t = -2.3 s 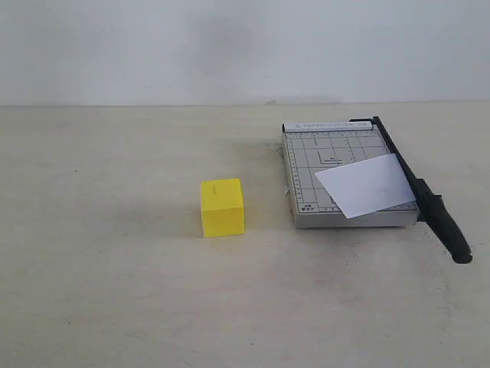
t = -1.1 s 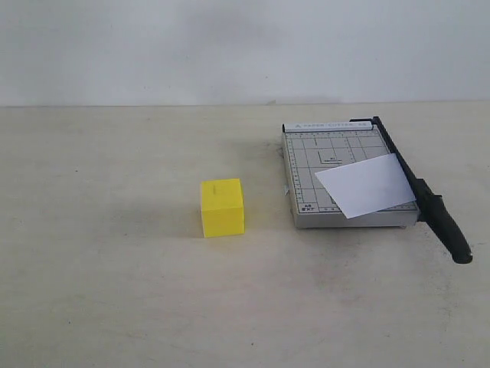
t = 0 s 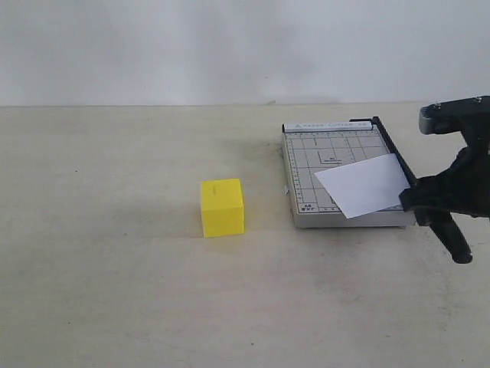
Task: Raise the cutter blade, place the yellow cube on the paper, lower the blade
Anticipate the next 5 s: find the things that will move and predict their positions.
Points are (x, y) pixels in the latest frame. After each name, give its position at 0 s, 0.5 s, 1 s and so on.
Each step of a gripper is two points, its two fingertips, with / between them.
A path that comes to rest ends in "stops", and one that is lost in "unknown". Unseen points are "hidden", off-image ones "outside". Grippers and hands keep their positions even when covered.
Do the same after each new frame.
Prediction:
black cutter blade arm: (426, 196) (428, 189) (431, 181) (434, 160) (435, 151) stops
robot's right gripper: (424, 214)/(475, 206) (424, 235)/(464, 228) (438, 215)/(457, 213) (449, 158)/(470, 156) (437, 93)/(488, 84) outside outside outside outside stops

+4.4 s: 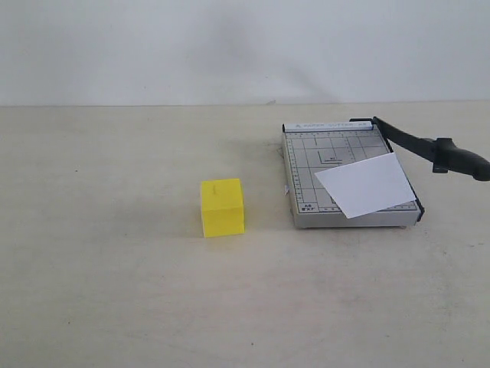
white paper sheet: (366, 185) (366, 185) (366, 185) (366, 185) (366, 185) (366, 185) (366, 185) (366, 185) (366, 185) (366, 185) (378, 185)
robot's left gripper: outside outside outside (4, 111)/(7, 112) (229, 106)/(231, 106) (315, 90)/(317, 93) (375, 129)/(377, 132) (378, 138)/(380, 140) (362, 168)/(364, 171) (355, 165)/(357, 167) (365, 170)/(367, 172)

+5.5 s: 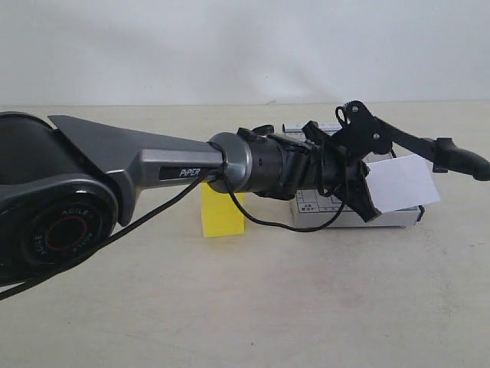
white paper sheet: (390, 185) (380, 179) stops
robot's left gripper: (376, 167)/(378, 169) (366, 159)/(368, 162) (386, 154)/(388, 156) (371, 103)/(373, 105) (247, 114)/(251, 117) (213, 145)/(270, 151) (204, 160)/(260, 162) (206, 161)/(262, 163) (187, 163)/(258, 159) (205, 171)/(272, 167) (210, 180)/(274, 178)

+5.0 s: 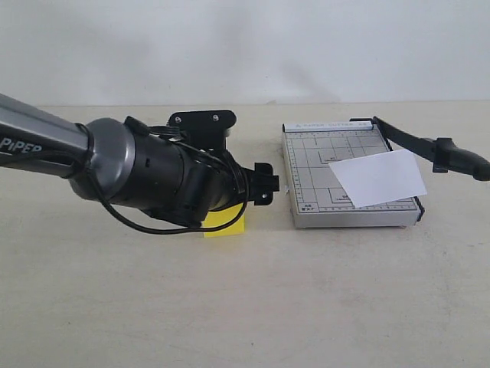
yellow cube: (222, 207) (222, 207) (222, 208) (254, 181) (306, 140) (345, 138) (361, 157) (361, 156) (361, 136) (344, 146) (342, 158)
robot's left gripper: (210, 180)/(274, 178) (208, 179)/(271, 175) (209, 184)/(268, 180) (232, 175)/(273, 172) (313, 97)/(362, 96) (352, 116)/(399, 118) (368, 126)/(413, 128) (365, 137)/(409, 140) (370, 107)/(416, 114) (354, 112)/(398, 123) (350, 126)/(392, 138)

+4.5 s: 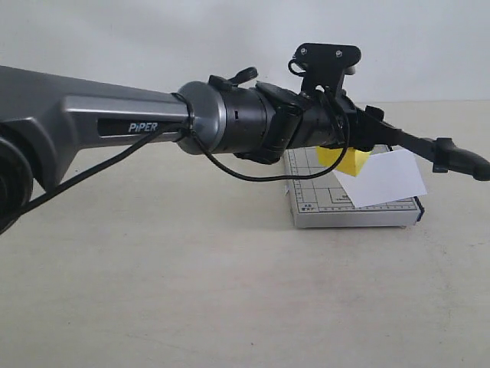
yellow cube: (344, 146) (342, 158) (339, 170) (341, 172) (345, 173) stops
white paper sheet: (378, 178) (378, 178) (378, 178) (381, 180) (388, 185) stops
robot's left gripper: (354, 112)/(398, 123) (350, 126)/(392, 138) (348, 138)/(389, 150) (349, 140)/(397, 155) (366, 115)/(417, 130) (388, 14)/(449, 28) (349, 28)/(355, 30) (174, 55)/(178, 57) outside outside outside

